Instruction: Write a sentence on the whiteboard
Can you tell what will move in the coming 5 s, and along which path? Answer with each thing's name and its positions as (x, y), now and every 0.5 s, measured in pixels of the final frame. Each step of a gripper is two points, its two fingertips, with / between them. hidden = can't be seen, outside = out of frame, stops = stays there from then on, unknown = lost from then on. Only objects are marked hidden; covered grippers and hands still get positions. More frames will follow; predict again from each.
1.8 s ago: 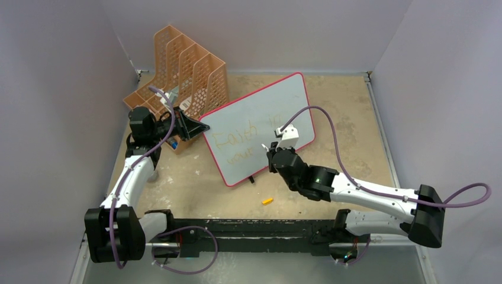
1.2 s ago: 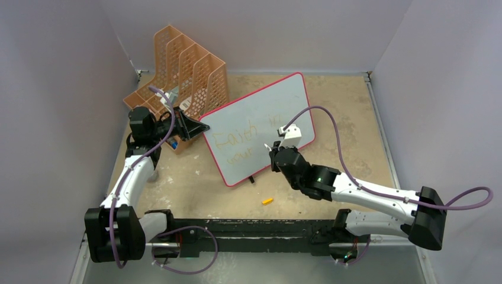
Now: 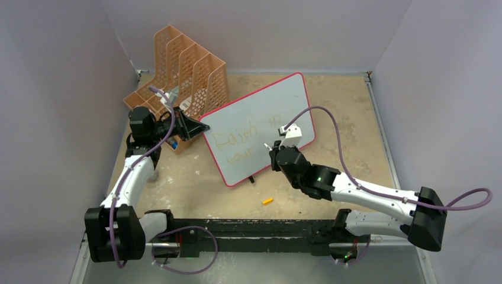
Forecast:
white marker pen: (271, 150) (271, 150) (269, 149) (269, 149) (270, 149) (271, 149) (270, 150) (270, 151) (271, 157) (269, 161) (268, 156)
robot's right gripper: (271, 151)/(273, 151) (271, 151)/(273, 151) (269, 151)/(271, 150) (269, 150)/(271, 150) (269, 150)/(271, 150) (271, 151)/(273, 151) (270, 152)/(272, 152) (270, 152)/(272, 152) (271, 158)/(273, 158) (270, 162)/(272, 162) (267, 158)/(269, 157)

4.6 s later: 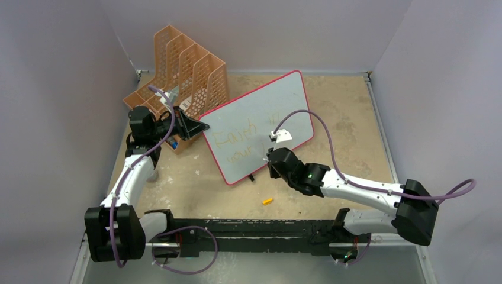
white marker pen: (269, 162) (268, 155) (272, 150) (274, 148) (273, 147) (273, 147) (272, 147) (272, 149) (274, 151) (278, 148) (277, 146)
robot's right gripper: (269, 162)/(271, 162) (268, 156)/(270, 156) (274, 151)/(276, 150) (275, 148)/(277, 148) (273, 149)/(275, 149) (273, 147)/(275, 147) (272, 148)/(274, 148) (272, 150)/(273, 149) (274, 152)/(276, 152) (277, 149)/(279, 149) (276, 147)/(278, 147)

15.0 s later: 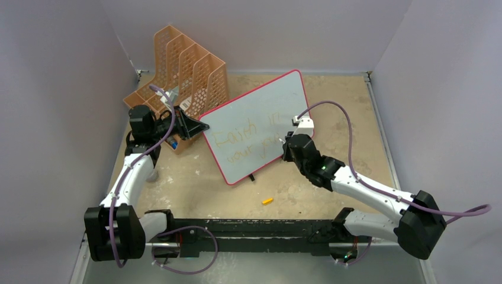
white marker pen: (285, 144) (286, 144) (286, 142) (286, 140) (286, 140) (288, 136) (290, 134) (291, 136) (288, 135) stops
robot's right gripper: (284, 145)/(286, 145) (285, 145)/(287, 145) (286, 142)/(288, 141) (285, 141)/(287, 141) (285, 140)/(287, 140) (287, 137)/(289, 137) (290, 135)/(292, 135) (291, 136)/(292, 136) (288, 136)/(289, 136) stops

